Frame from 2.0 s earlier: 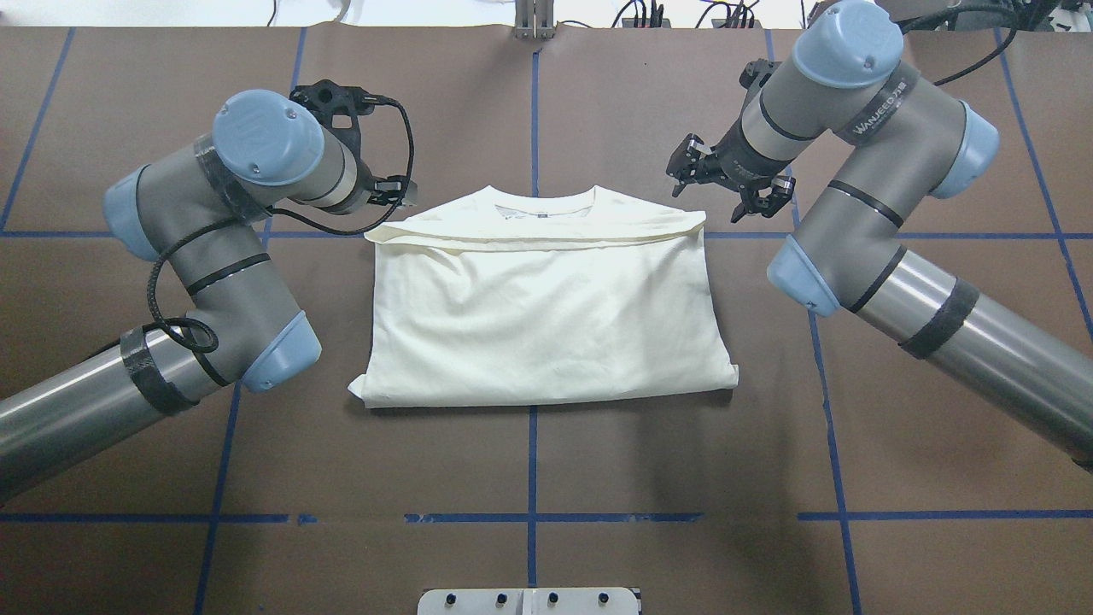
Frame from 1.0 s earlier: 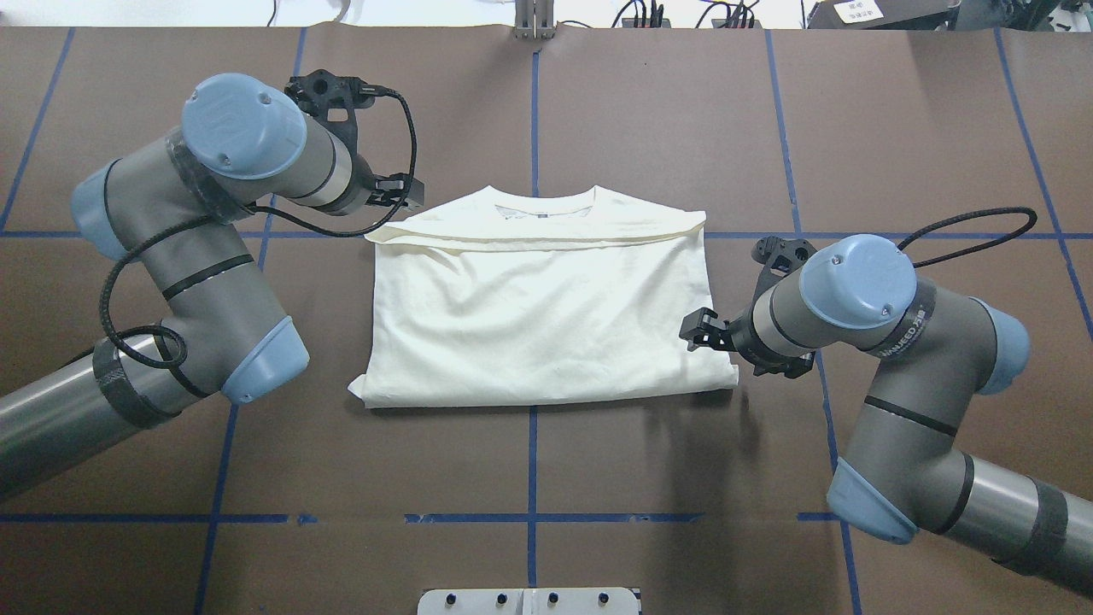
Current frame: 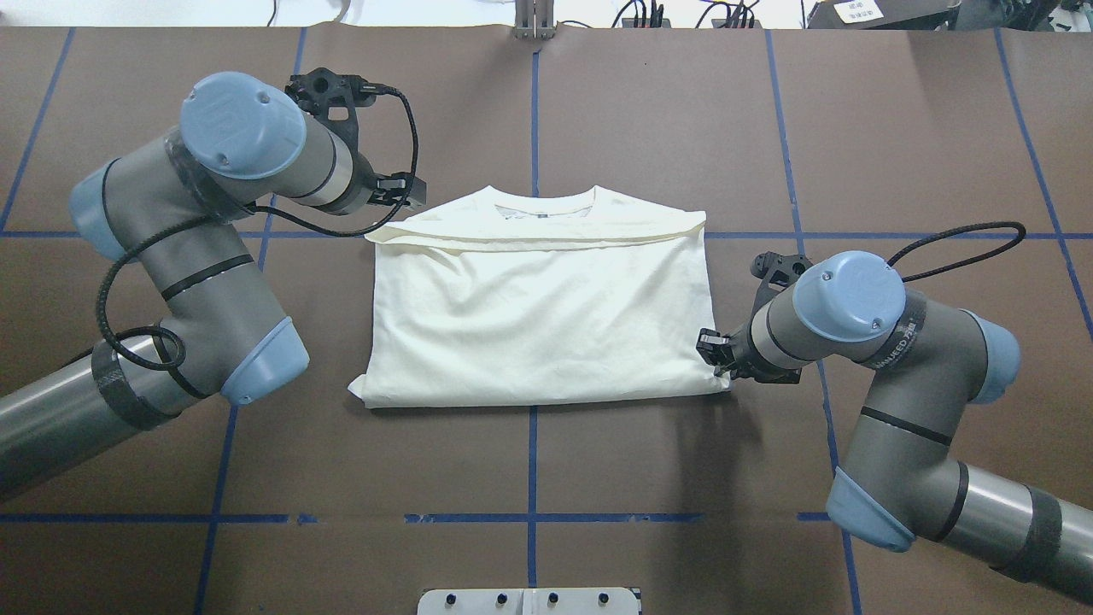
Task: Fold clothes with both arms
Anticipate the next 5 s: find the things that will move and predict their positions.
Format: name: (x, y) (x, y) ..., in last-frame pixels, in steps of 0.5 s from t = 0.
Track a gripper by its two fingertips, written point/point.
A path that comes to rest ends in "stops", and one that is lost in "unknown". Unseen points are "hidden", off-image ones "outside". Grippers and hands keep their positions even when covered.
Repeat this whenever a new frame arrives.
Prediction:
cream T-shirt: (543, 306) (550, 312) (590, 353) (609, 387) (617, 400) (617, 400) (617, 400) (617, 400) (613, 397) (585, 380) (563, 354)
robot's left gripper: (345, 201)/(410, 202) (343, 202)/(408, 204) (342, 202)/(407, 203) (343, 203)/(408, 204) (361, 265)/(425, 259) (383, 345)/(441, 325) (393, 384)/(445, 361) (398, 401)/(444, 380) (416, 390)/(426, 386) (408, 351)/(410, 350) (403, 252)/(405, 251)
robot's right gripper: (717, 369)/(730, 374) (727, 376)/(728, 376) (758, 481)/(759, 481) (737, 560)/(758, 566) (683, 467)/(746, 493) (663, 411)/(727, 442) (663, 406)/(727, 437) stops

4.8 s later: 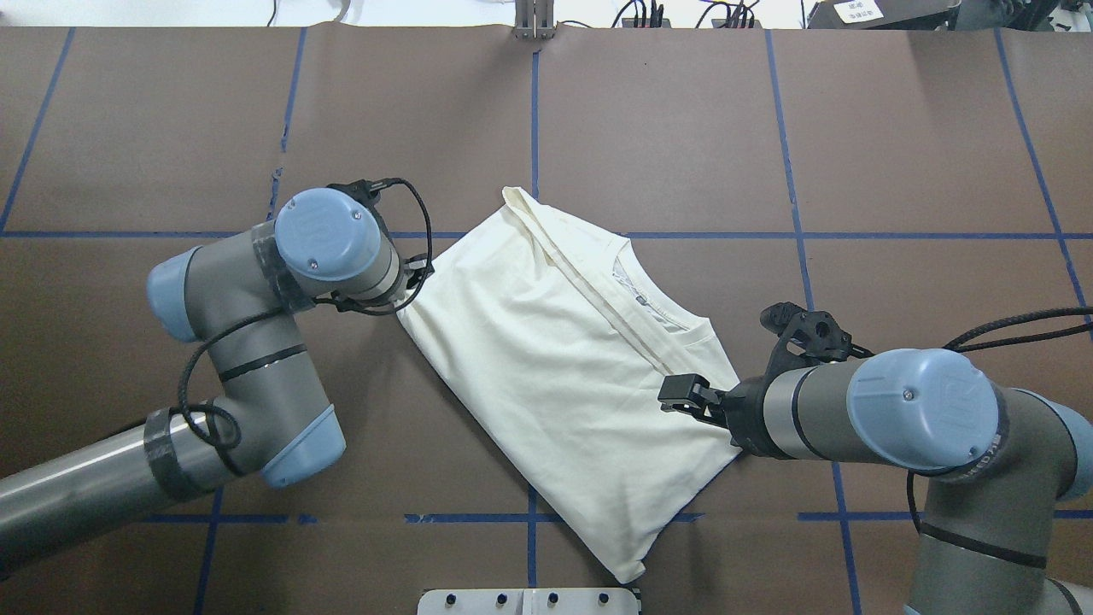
cream T-shirt: (570, 371) (553, 333) (539, 302) (535, 292) stops
robot's left gripper: (396, 296)/(398, 295) (416, 203)/(418, 202) (437, 153)/(439, 153) (418, 132)/(439, 128) (371, 122)/(427, 110) (326, 146)/(387, 139) (316, 157)/(378, 150) (318, 161)/(380, 155) (322, 166)/(384, 160) (327, 172)/(388, 166) (334, 178)/(395, 172)
robot's right gripper: (667, 404)/(731, 435) (669, 403)/(732, 434) (669, 402)/(732, 433) (660, 391)/(723, 422) (635, 368)/(698, 397) (605, 368)/(673, 379) (602, 396)/(668, 388) (605, 422)/(669, 411) (615, 429)/(679, 418) (631, 414)/(695, 405) (673, 387)/(737, 377)

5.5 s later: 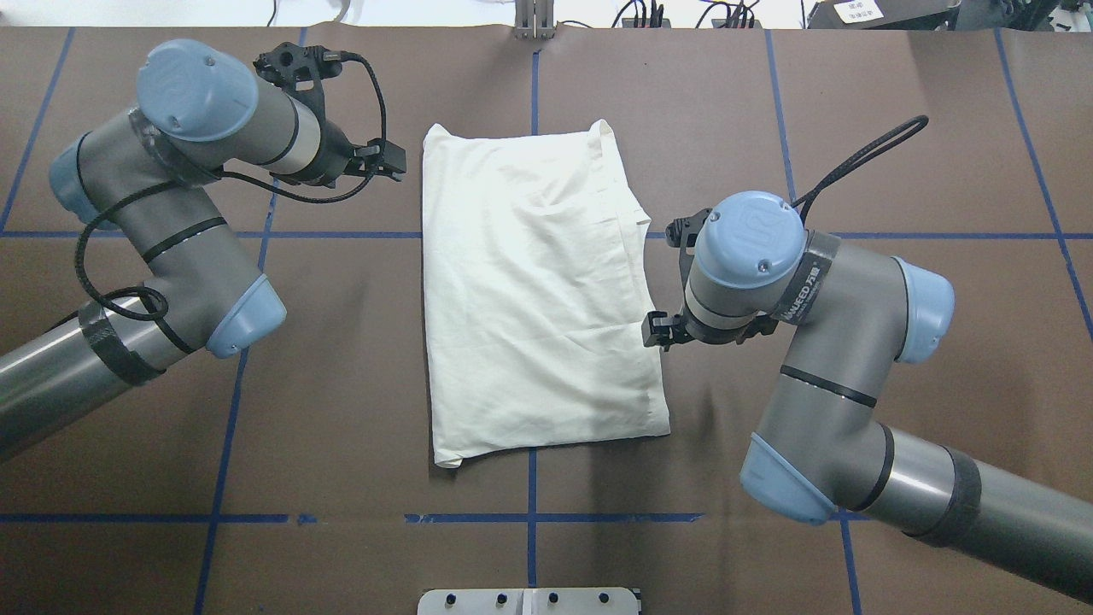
robot's left gripper: (337, 182)/(398, 176) (388, 271)/(447, 248) (426, 407)/(479, 374) (424, 435)/(470, 402) (426, 448)/(465, 421) (432, 453)/(465, 430) (435, 451)/(459, 434) (442, 445)/(445, 443) (443, 448)/(447, 447) stops
robot's right gripper: (668, 347)/(735, 340) (633, 310)/(703, 306) (625, 305)/(695, 305) (620, 303)/(690, 304) (620, 303)/(690, 304) (622, 302)/(693, 303) (623, 302)/(693, 303) (624, 303)/(694, 306) (624, 334)/(692, 354) (616, 384)/(676, 420) (618, 414)/(676, 451)

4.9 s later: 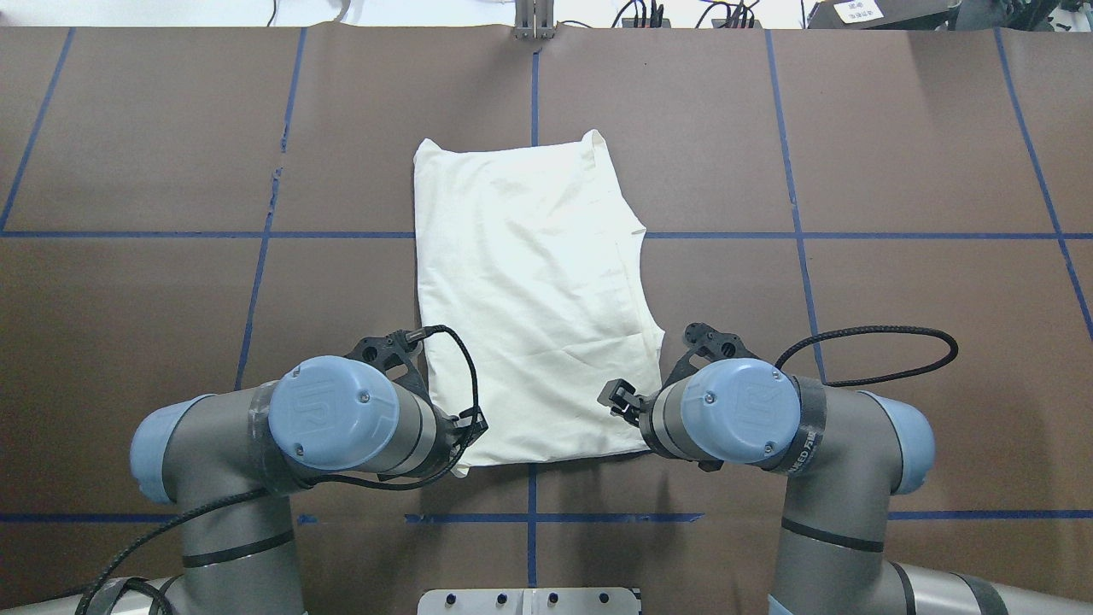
cream T-shirt: (536, 306) (536, 306) (536, 306) (536, 306) (536, 306) (534, 306) (533, 307) (537, 322) (541, 336) (545, 327) (547, 302)
robot's left gripper: (451, 449)/(454, 448) (452, 451)/(456, 449) (453, 451)/(457, 449) (454, 450)/(457, 449) (453, 451)/(457, 449) (454, 453)/(457, 451) (454, 453)/(457, 452) (453, 463)/(457, 461) (455, 503)/(460, 502) (445, 403)/(449, 402) (448, 276)/(452, 275)
robot's right gripper: (619, 409)/(676, 446) (619, 419)/(677, 454) (619, 413)/(676, 445) (621, 413)/(678, 444) (624, 413)/(669, 438) (636, 416)/(648, 422) (630, 408)/(634, 410) (642, 434)/(646, 436) (647, 465)/(652, 467) (660, 366)/(664, 368) (639, 262)/(643, 265)

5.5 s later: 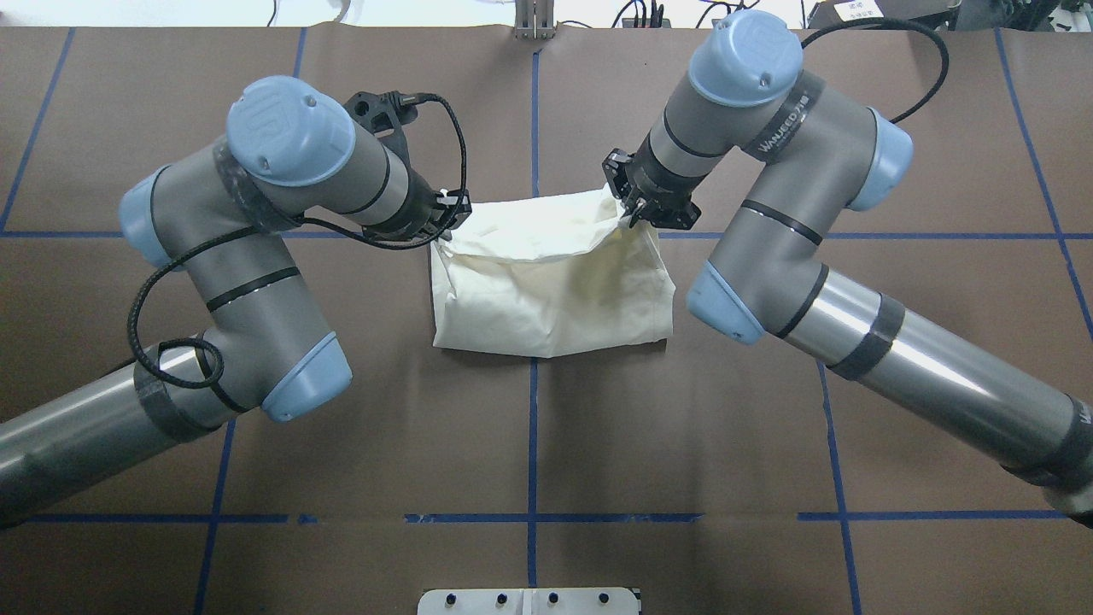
cream T-shirt: (550, 278) (549, 271) (548, 263) stops
robot's left gripper: (449, 211)/(453, 211) (456, 203)/(459, 202) (448, 198)/(452, 197) (402, 166)/(449, 157) (418, 202)/(472, 188) (444, 253)/(495, 237) (456, 289)/(507, 275) (457, 339)/(509, 324) (478, 375)/(530, 356) (424, 329)/(474, 314) (239, 172)/(292, 173)
robot's right gripper: (627, 200)/(630, 202) (620, 189)/(623, 191) (623, 182)/(634, 191) (635, 141)/(680, 171) (638, 118)/(692, 150) (640, 106)/(694, 139) (641, 104)/(695, 136) (641, 104)/(695, 136) (643, 105)/(698, 138) (688, 103)/(745, 133) (846, 112)/(913, 120)

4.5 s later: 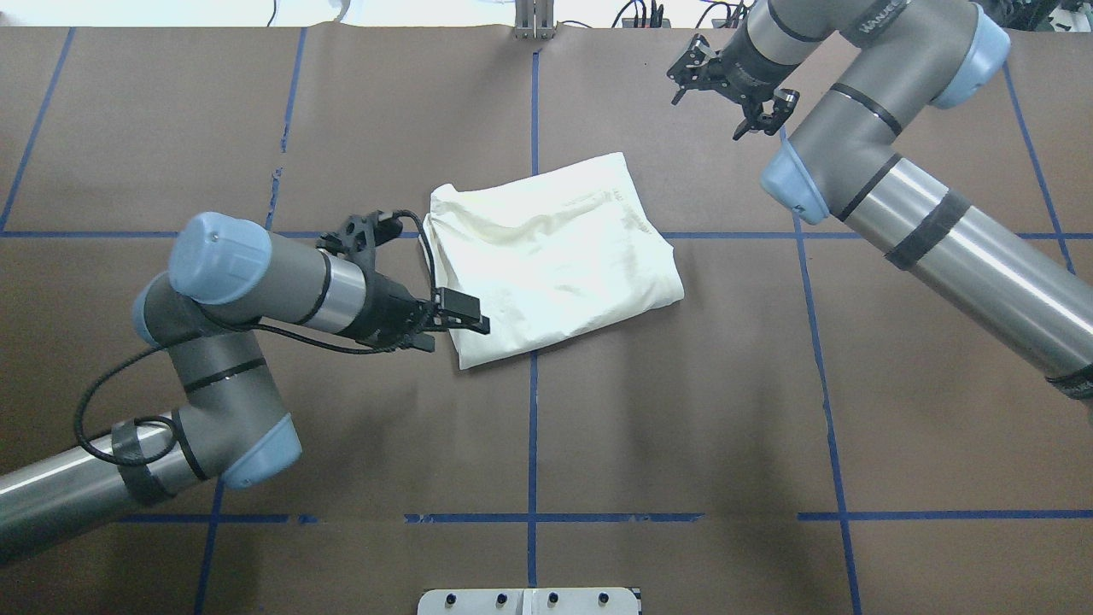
robot's left gripper: (426, 332)/(476, 317) (243, 174)/(295, 175) (19, 89)/(83, 109) outside outside outside outside outside outside stops
robot's right gripper: (686, 103)/(743, 133) (841, 112)/(909, 120) (1061, 150)/outside outside outside outside outside outside stops

